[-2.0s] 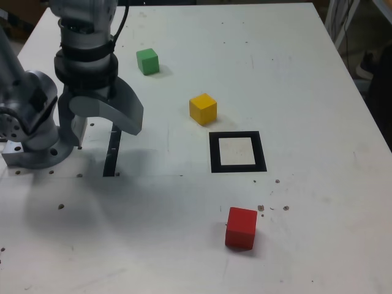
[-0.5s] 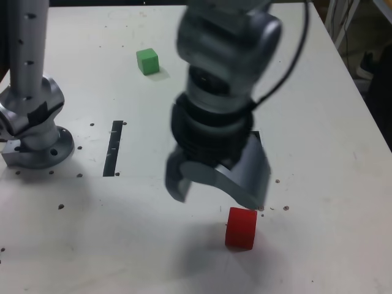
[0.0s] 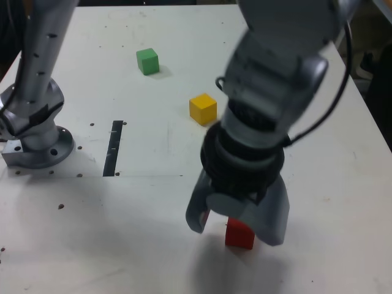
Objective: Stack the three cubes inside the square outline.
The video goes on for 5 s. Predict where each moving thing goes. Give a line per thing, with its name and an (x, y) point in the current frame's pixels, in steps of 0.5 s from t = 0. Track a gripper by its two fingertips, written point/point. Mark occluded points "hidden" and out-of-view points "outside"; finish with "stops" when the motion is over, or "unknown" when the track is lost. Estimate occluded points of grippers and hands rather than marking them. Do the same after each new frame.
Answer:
red cube: (241, 228) (241, 228) (242, 231) (239, 229) (226, 156) (232, 110) (237, 129) (234, 138) (233, 144) stops
gripper: (269, 243)/(207, 218) (263, 244)/(216, 225) (251, 245)/(227, 236) (239, 239)/(228, 234) (220, 148)/(211, 145) (233, 113)/(225, 111) (236, 139)/(228, 137) (246, 150)/(225, 146) (269, 157)/(218, 143) (221, 97)/(168, 84) (233, 106)/(190, 83)

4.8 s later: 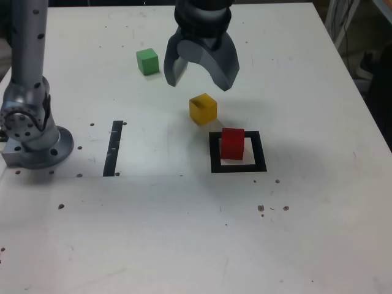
yellow cube: (203, 109) (203, 109) (200, 110) (199, 111) (208, 106) (218, 88) (219, 102) (221, 115) (230, 127) (232, 126) (234, 127)
gripper: (226, 99)/(180, 79) (219, 118)/(179, 91) (217, 132)/(186, 109) (200, 123)/(183, 109) (205, 120)/(198, 116) (212, 91)/(208, 90) (218, 108)/(214, 107) (215, 124)/(210, 123) (222, 136)/(218, 135) (230, 136)/(221, 134) (270, 144)/(217, 130)

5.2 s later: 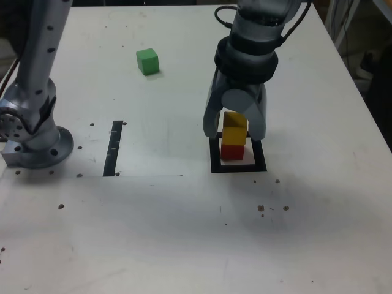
green cube: (148, 62) (148, 62) (148, 62) (148, 62) (148, 62) (150, 61) (153, 61) (157, 55) (168, 42) (196, 40) (219, 63)
gripper: (270, 142)/(217, 129) (237, 85)/(182, 72) (192, 25)/(142, 24) (173, 48)/(133, 47) (168, 69)/(133, 66) (153, 69)/(141, 68) (154, 69)/(147, 70) (148, 68)/(143, 68) (166, 52)/(159, 52) (197, 49)/(189, 48) (218, 78)/(209, 77)

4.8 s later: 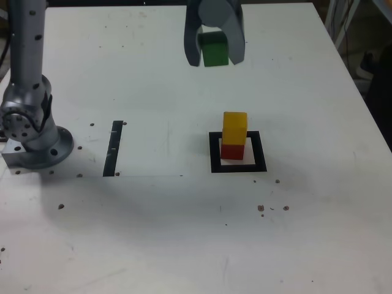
green cube: (214, 49) (225, 85) (228, 95) (232, 102) (235, 108) stops
gripper: (214, 63)/(205, 62) (223, 96)/(214, 94) (225, 107)/(216, 104) (232, 116)/(222, 113) (265, 128)/(219, 116) (271, 117)/(214, 103) (205, 85)/(144, 72) (157, 118)/(101, 104) (131, 141)/(78, 125) (129, 135)/(77, 119) (125, 134)/(71, 117)

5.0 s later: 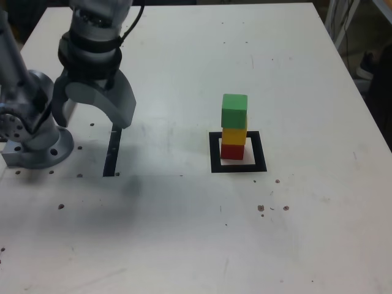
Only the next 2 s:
gripper: (125, 134)/(71, 117) (121, 137)/(68, 113) (134, 140)/(81, 123) (140, 139)/(88, 121) (138, 140)/(85, 122)

